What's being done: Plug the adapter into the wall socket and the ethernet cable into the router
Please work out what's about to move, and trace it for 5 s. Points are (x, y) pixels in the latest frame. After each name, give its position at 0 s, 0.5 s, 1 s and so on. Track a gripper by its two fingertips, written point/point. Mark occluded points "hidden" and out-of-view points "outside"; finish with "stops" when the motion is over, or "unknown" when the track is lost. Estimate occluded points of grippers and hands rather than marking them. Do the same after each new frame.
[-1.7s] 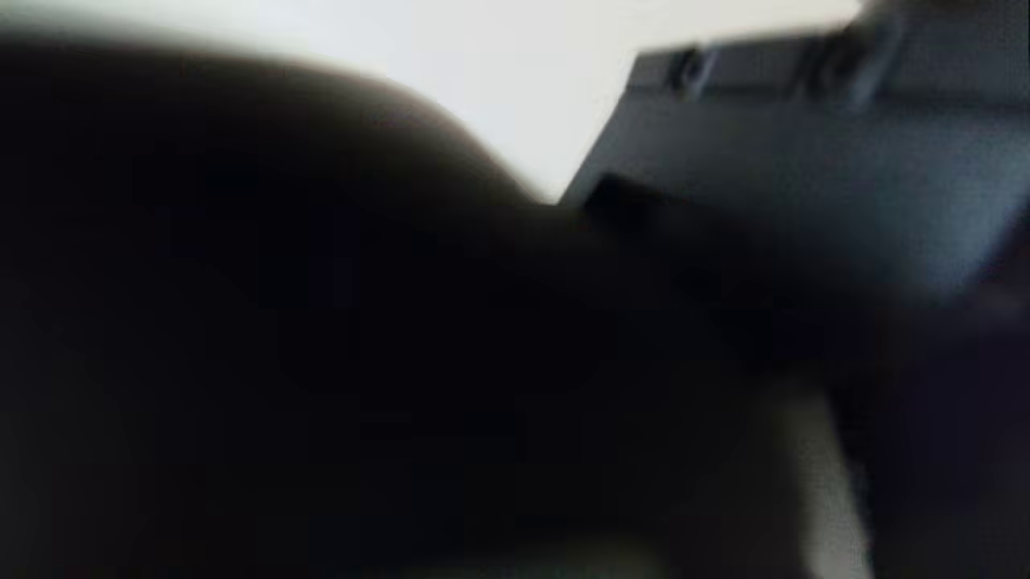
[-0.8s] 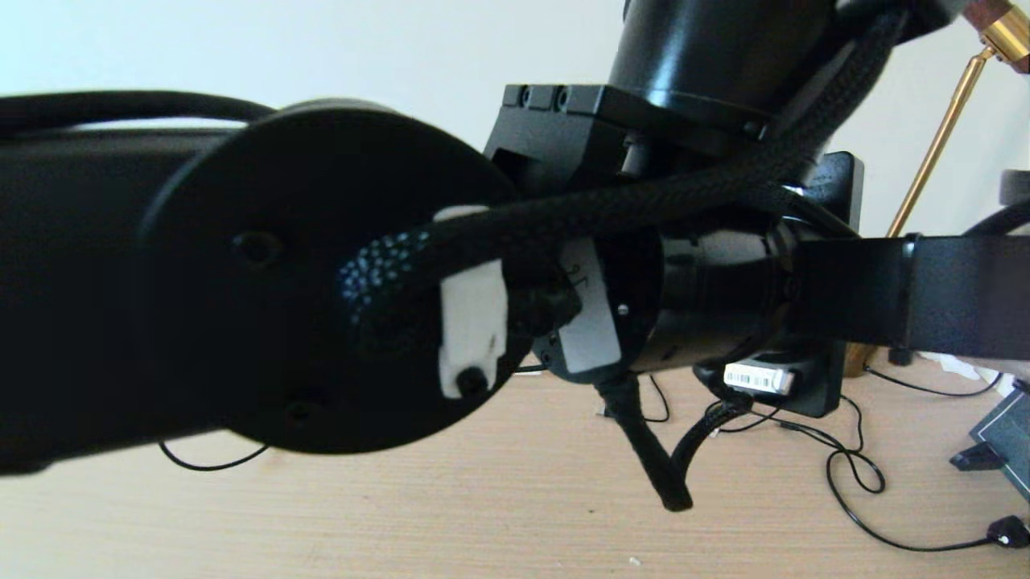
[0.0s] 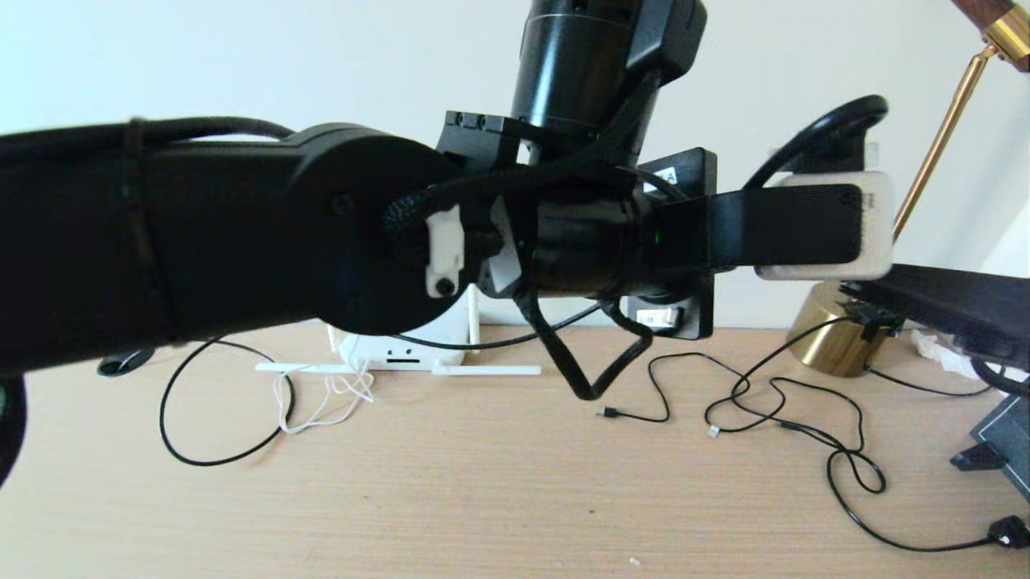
black ethernet cable: (303, 357) (307, 343) (309, 338) stops
left gripper: (716, 251)/(716, 261) (669, 233)/(669, 242) (649, 226)/(649, 235) (636, 229)/(636, 240) (633, 234)/(633, 244) (631, 235)/(631, 245) (630, 235)/(630, 245) (628, 235)/(628, 246) (631, 227)/(631, 255) (635, 219)/(635, 264) (639, 198)/(639, 272)
right gripper: (839, 281)/(839, 291) (740, 236)/(730, 253) (680, 221)/(669, 238) (653, 224)/(650, 237) (647, 231)/(646, 241) (646, 234)/(645, 244) (644, 236)/(643, 245) (642, 238)/(642, 246) (647, 236)/(647, 245) (651, 235)/(651, 244) (654, 225)/(654, 237)

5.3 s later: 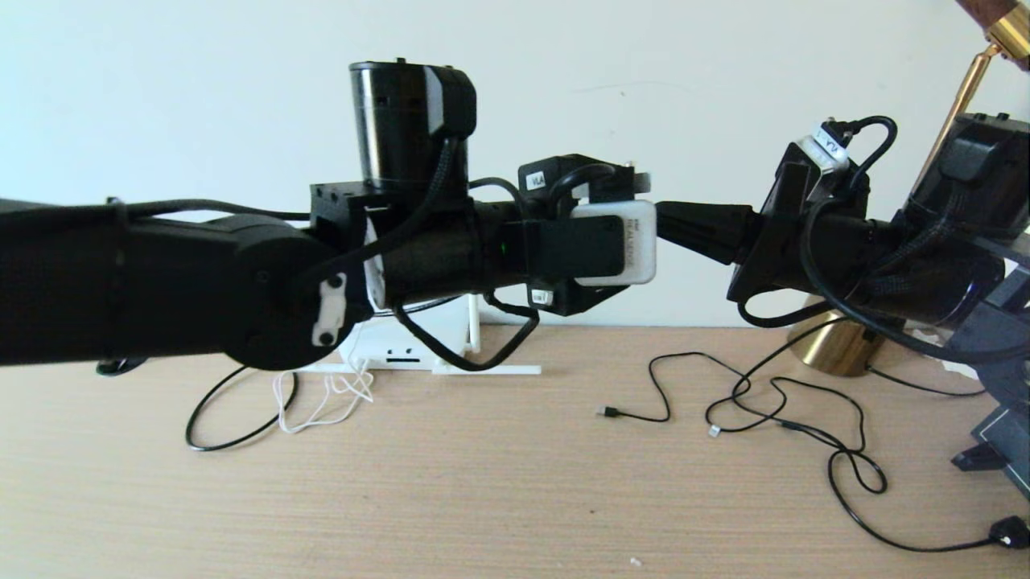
left gripper: (644, 169)/(642, 277) (609, 125)/(617, 248) (614, 120)/(622, 253) (629, 142)/(631, 275) (636, 154)/(636, 287) (641, 153)/(641, 288) (631, 156)/(632, 287) (615, 163)/(618, 287) (615, 171)/(617, 292) (620, 180)/(622, 299) (627, 232)/(628, 266)
right gripper: (653, 207)/(653, 225) (647, 198)/(645, 218) (639, 199)/(637, 220) (633, 204)/(632, 225) (629, 211)/(628, 231) (628, 216)/(626, 235) (629, 224)/(627, 242) (634, 227)/(633, 247) (634, 236)/(632, 255) (631, 243)/(629, 262) (631, 244)/(629, 262)

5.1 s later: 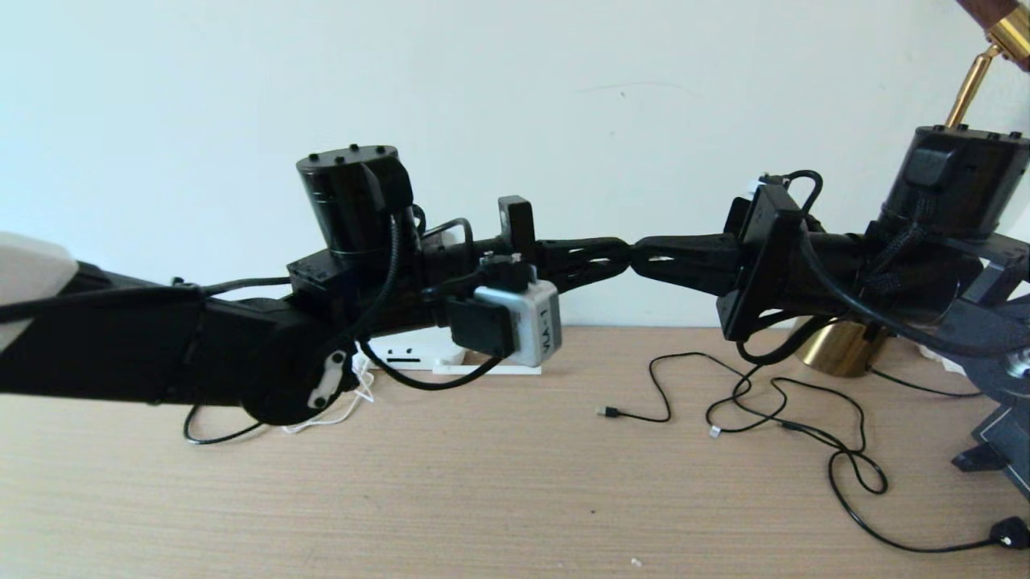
black ethernet cable: (317, 338) (311, 346) (306, 354) (264, 380) (228, 403) (224, 411) (224, 416) (225, 422) (229, 426) (233, 425) (243, 421)
left gripper: (629, 246)/(629, 257) (619, 269)/(619, 278) (608, 291)/(608, 299) (472, 318)/(475, 326) (355, 346)/(360, 354) (356, 385)/(363, 390) (361, 409)/(367, 413) (367, 422)/(373, 426) (379, 418)/(386, 421) (388, 413)/(394, 416) (385, 398)/(392, 400)
right gripper: (631, 244)/(629, 262) (645, 228)/(638, 275) (660, 212)/(647, 288) (773, 350)/(768, 390) (871, 470)/(872, 479) outside outside outside outside outside outside

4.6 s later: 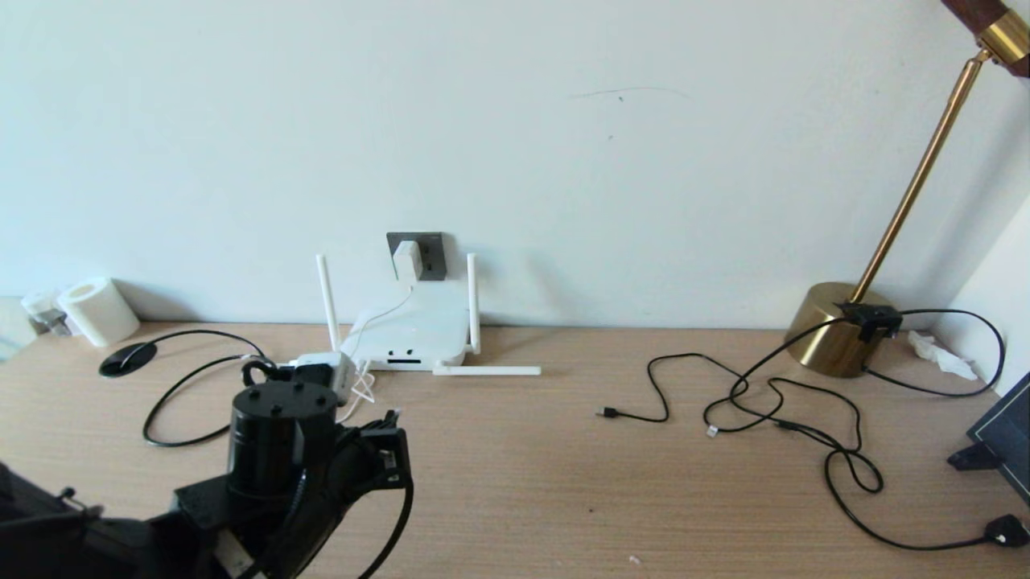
black ethernet cable: (233, 425) (245, 421) (256, 418) (262, 418) (264, 418) stops
left gripper: (389, 412)/(396, 415) (384, 395)/(391, 397) (384, 382)/(390, 384) (390, 376)/(396, 378) (394, 378)/(401, 379) (399, 379)/(406, 381) (403, 381)/(410, 383) (411, 378)/(418, 380) (412, 374)/(420, 375) stops

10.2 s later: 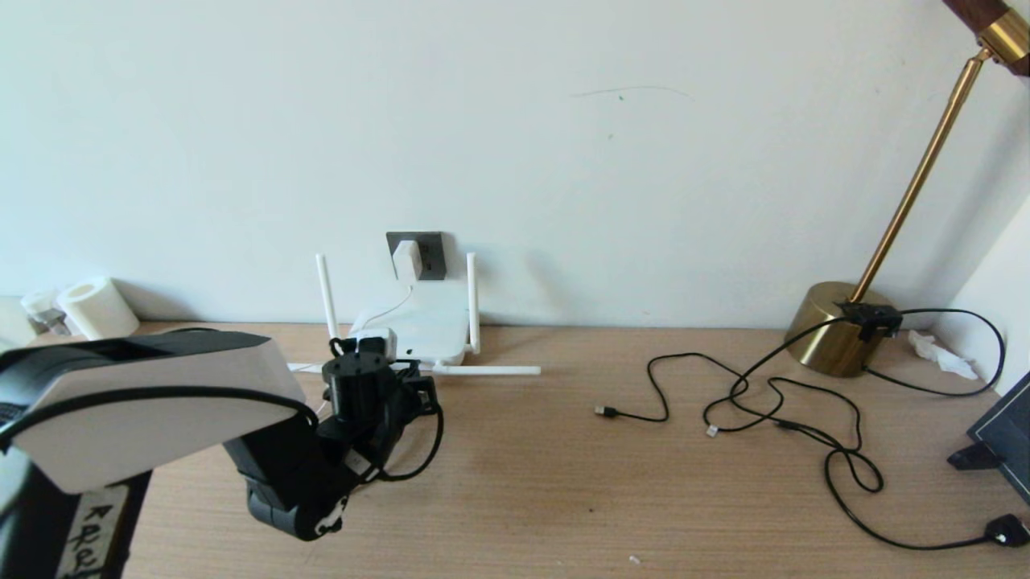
left gripper: (410, 363)/(418, 365) (408, 363)/(416, 365) (406, 363)/(414, 365) (406, 363)/(414, 365) (407, 362)/(415, 364) (408, 362)/(416, 363) (410, 362)/(418, 363) (405, 361)/(422, 362) (385, 360)/(433, 365) (369, 368)/(430, 376) (337, 360)/(399, 362)

